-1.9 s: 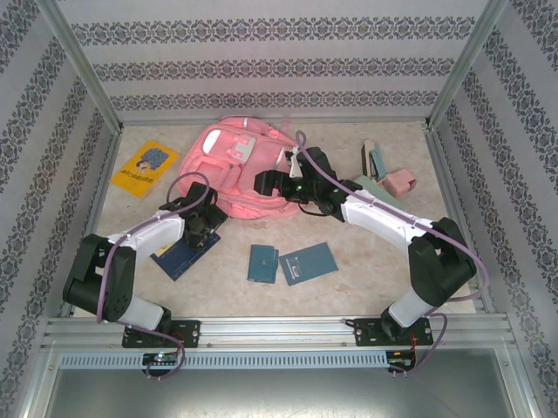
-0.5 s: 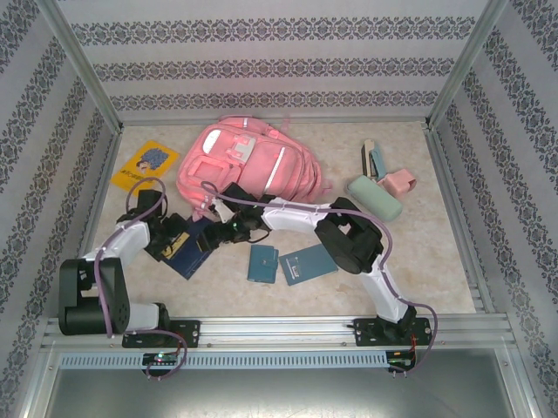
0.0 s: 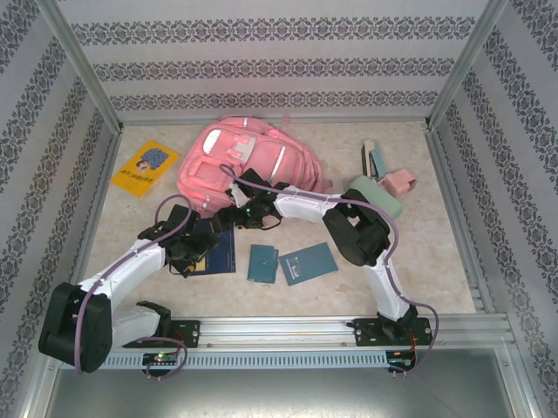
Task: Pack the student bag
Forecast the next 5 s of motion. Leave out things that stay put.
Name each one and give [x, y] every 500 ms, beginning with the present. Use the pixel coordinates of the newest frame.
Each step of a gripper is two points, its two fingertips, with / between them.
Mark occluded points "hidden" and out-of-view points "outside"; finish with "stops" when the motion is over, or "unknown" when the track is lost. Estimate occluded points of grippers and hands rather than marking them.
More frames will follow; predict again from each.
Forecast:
navy blue book: [211, 246] [212, 246] [212, 246] [212, 246] [212, 243] [236, 212] [317, 191] [325, 188] [332, 185] [301, 170] hidden
robot's left gripper: [195, 265]/[214, 246] [187, 259]/[204, 250] [190, 262]/[198, 258] [191, 263]/[199, 258] [187, 268]/[197, 262] [188, 229]/[203, 221] [248, 190]/[266, 190] [278, 181]/[288, 184] [281, 171]/[281, 171] [268, 144]/[269, 144] [268, 141]/[268, 141]
robot's right gripper: [217, 229]/[240, 227] [232, 230]/[250, 232] [228, 239]/[238, 240] [222, 243]/[230, 245] [217, 248]/[219, 249] [243, 215]/[245, 215] [325, 199]/[327, 200] [347, 201]/[349, 202] [333, 192]/[335, 193] [305, 173]/[306, 175] [260, 164]/[261, 166]

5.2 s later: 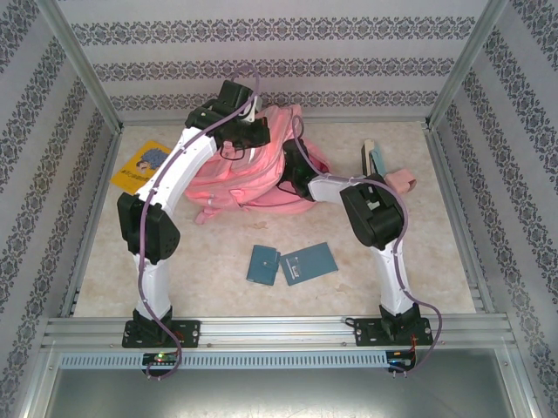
yellow book: [145, 168] [145, 168] [145, 168] [145, 168] [145, 168] [145, 168] [145, 168] [145, 179] [151, 204] [166, 223] [180, 242]
robot's left gripper: [267, 139]/[268, 139] [267, 139]/[267, 139] [268, 140]/[268, 140] [267, 146]/[267, 146] [252, 156]/[271, 152] [173, 162]/[199, 148] [137, 178]/[155, 161] [138, 184]/[153, 167] [154, 229]/[167, 208] [197, 256]/[211, 234] [167, 262]/[183, 240]
robot's right gripper: [252, 160]/[255, 165] [264, 173]/[268, 178] [261, 172]/[261, 172] [274, 173]/[281, 181] [310, 176]/[324, 186] [291, 184]/[316, 192] [274, 179]/[300, 184] [270, 182]/[297, 186] [257, 188]/[283, 191] [238, 189]/[263, 191] [223, 215]/[229, 214]

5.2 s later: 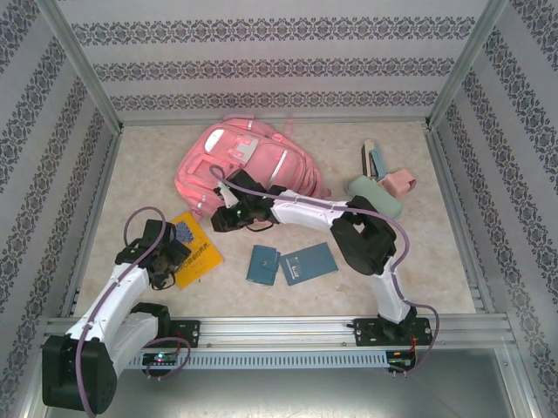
yellow book: [186, 250] [186, 250] [185, 250] [191, 244] [189, 240] [184, 236] [189, 220] [210, 188] [225, 167] [229, 163] [235, 160]
robot's left gripper: [165, 275]/[182, 254] [168, 279]/[185, 260] [172, 277]/[187, 259] [190, 269]/[201, 253] [187, 246]/[195, 232] [182, 247]/[186, 240] [173, 228]/[176, 225] [192, 190]/[193, 187] [219, 180]/[220, 177] [221, 174]/[222, 172] [223, 175]/[224, 173]
robot's right gripper: [214, 227]/[218, 226] [210, 247]/[215, 245] [208, 250]/[212, 248] [214, 236]/[219, 234] [209, 242]/[214, 240] [208, 250]/[215, 248] [211, 217]/[234, 215] [245, 171]/[265, 182] [238, 161]/[246, 175] [237, 164]/[246, 179] [235, 159]/[238, 171]

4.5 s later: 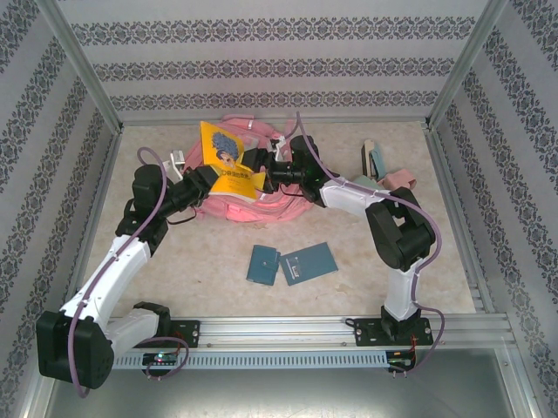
yellow book: [229, 163] [235, 160] [248, 167] [286, 175] [324, 182] [343, 186] [325, 182] [283, 165] hidden hidden hidden
robot's left gripper: [221, 174]/[222, 172] [223, 175]/[224, 173] [225, 181]/[230, 175] [249, 181]/[263, 178] [280, 186]/[293, 190] [283, 182]/[284, 182] [265, 146]/[265, 146] [262, 144]/[262, 144] stops
robot's right gripper: [237, 164]/[246, 179] [235, 158]/[238, 171] [253, 166]/[254, 169] [318, 171]/[320, 174] [346, 184]/[349, 187] [349, 185]/[352, 188] [329, 184]/[331, 187] [285, 164]/[287, 167] [260, 157]/[266, 165] [269, 172]/[273, 175] [256, 164]/[264, 170]

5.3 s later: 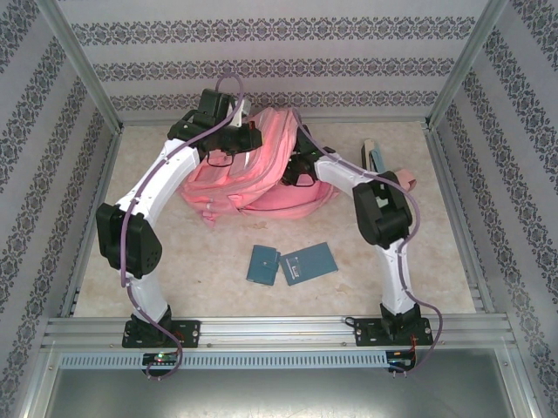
pink backpack: [256, 166] [250, 169] [244, 170] [237, 170] [234, 169] stops
teal notebook: [309, 263] [309, 263] [310, 260] [319, 246] [327, 235] [324, 236] [311, 237] [309, 237] [311, 238] [307, 237] [310, 228]
robot's left gripper: [261, 141]/[261, 141] [257, 150]/[258, 150] [248, 160]/[252, 159] [247, 173]/[257, 172] [273, 215]/[284, 213] [291, 238]/[301, 236] [291, 237]/[301, 236] [284, 234]/[294, 233] stops
robot's right gripper: [262, 168]/[273, 176] [293, 195]/[302, 199] [303, 254]/[312, 256] [321, 235]/[328, 238] [333, 217]/[345, 223] [342, 229]/[354, 236] [327, 238]/[339, 244] [329, 237]/[341, 243] [326, 237]/[339, 243] [319, 236]/[331, 242] [307, 226]/[314, 232]

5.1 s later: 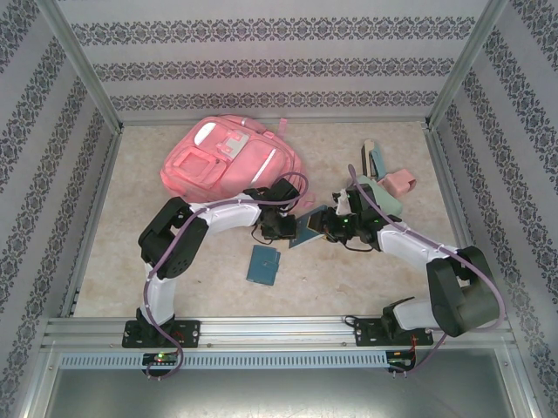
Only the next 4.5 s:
teal notebook: [311, 226] [318, 221] [321, 219] [320, 216] [315, 200] [282, 177] hidden hidden hidden hidden
robot's left gripper: [288, 238]/[292, 237] [286, 224]/[292, 225] [270, 171]/[279, 174] [265, 183]/[269, 186] [259, 162]/[259, 162] [242, 142]/[242, 142] stops
robot's right gripper: [307, 225]/[312, 230] [320, 222]/[323, 224] [323, 221]/[326, 223] [324, 221]/[326, 223] [318, 202]/[320, 205] [286, 179]/[288, 181] [252, 164]/[255, 169] [259, 177]/[264, 182] [253, 171]/[254, 173] [236, 169]/[245, 176]

